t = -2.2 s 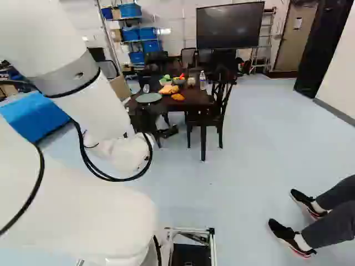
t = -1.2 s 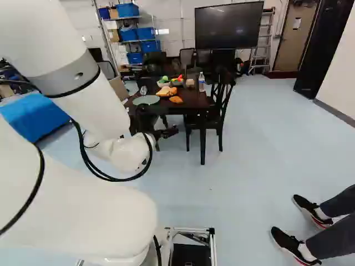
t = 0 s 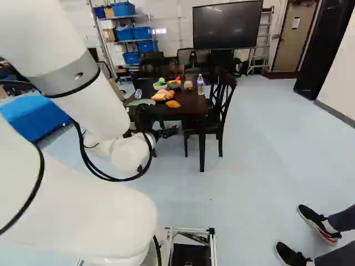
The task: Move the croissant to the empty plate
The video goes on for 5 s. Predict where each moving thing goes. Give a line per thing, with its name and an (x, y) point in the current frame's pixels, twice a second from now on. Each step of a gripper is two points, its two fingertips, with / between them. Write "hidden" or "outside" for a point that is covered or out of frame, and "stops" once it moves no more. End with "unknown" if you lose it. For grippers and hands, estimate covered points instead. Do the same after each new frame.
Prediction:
golden croissant: (173, 104) (171, 106) (169, 109) (166, 111) (168, 114) (173, 117) (172, 120) (171, 124) (170, 127) stops

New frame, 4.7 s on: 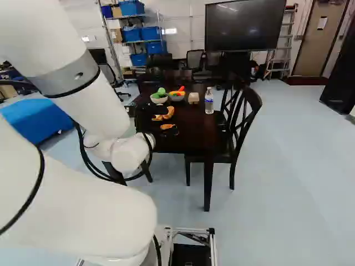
black gripper with orange tips: (170, 132)/(178, 130) (166, 125)/(178, 122) (163, 118)/(178, 115) (154, 113)/(176, 112) (146, 111)/(173, 110) (142, 112)/(173, 111) (143, 115)/(175, 115) (145, 117)/(177, 116) (147, 117)/(179, 115) stops

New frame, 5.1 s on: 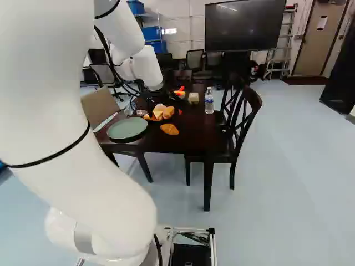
black gripper with orange tips: (150, 118)/(180, 112) (155, 121)/(179, 110) (157, 123)/(178, 108) (157, 123)/(178, 108) (157, 123)/(178, 108) (158, 123)/(178, 107) (158, 123)/(178, 108) (159, 126)/(178, 112) (160, 131)/(179, 117) stops

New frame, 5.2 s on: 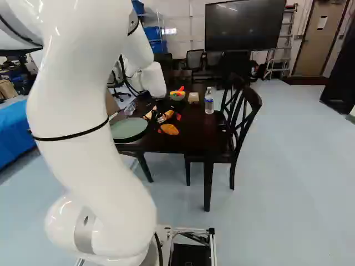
golden croissant: (170, 130) (170, 130) (170, 130) (170, 130) (170, 130) (170, 130) (170, 130) (170, 128) (170, 124) (168, 119) (163, 113)
black gripper with orange tips: (160, 132)/(179, 118) (159, 132)/(179, 119) (159, 133)/(178, 121) (161, 133)/(177, 122) (163, 131)/(176, 124) (163, 131)/(175, 125) (163, 130)/(174, 125) (164, 129)/(174, 124) (163, 125)/(174, 119) (162, 121)/(173, 115) (157, 115)/(167, 109)

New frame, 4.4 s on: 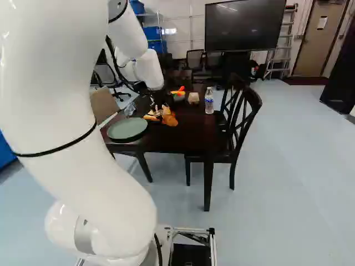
golden croissant: (169, 120) (164, 114) (159, 109) (150, 108) (143, 108) (138, 110) (133, 111) (128, 111) (128, 116) (129, 121) (130, 125)
black gripper with orange tips: (163, 122)/(174, 116) (158, 116)/(168, 110) (153, 110)/(163, 105) (144, 109)/(154, 103) (137, 110)/(147, 104) (132, 113)/(142, 106) (127, 114)/(137, 107) (123, 115)/(131, 108) (123, 119)/(132, 111) (123, 123)/(133, 114) (120, 126)/(135, 116)

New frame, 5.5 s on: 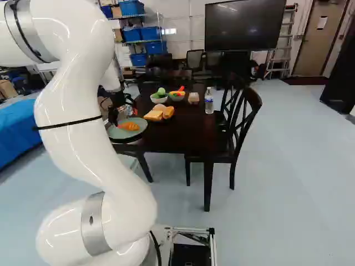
black gripper with orange tips: (119, 127)/(136, 113) (123, 123)/(140, 108) (128, 117)/(147, 102) (136, 115)/(154, 100) (144, 112)/(161, 97) (151, 111)/(170, 96) (154, 111)/(175, 96) (155, 112)/(176, 96) (155, 113)/(175, 98) (155, 116)/(176, 101) (154, 120)/(176, 106)

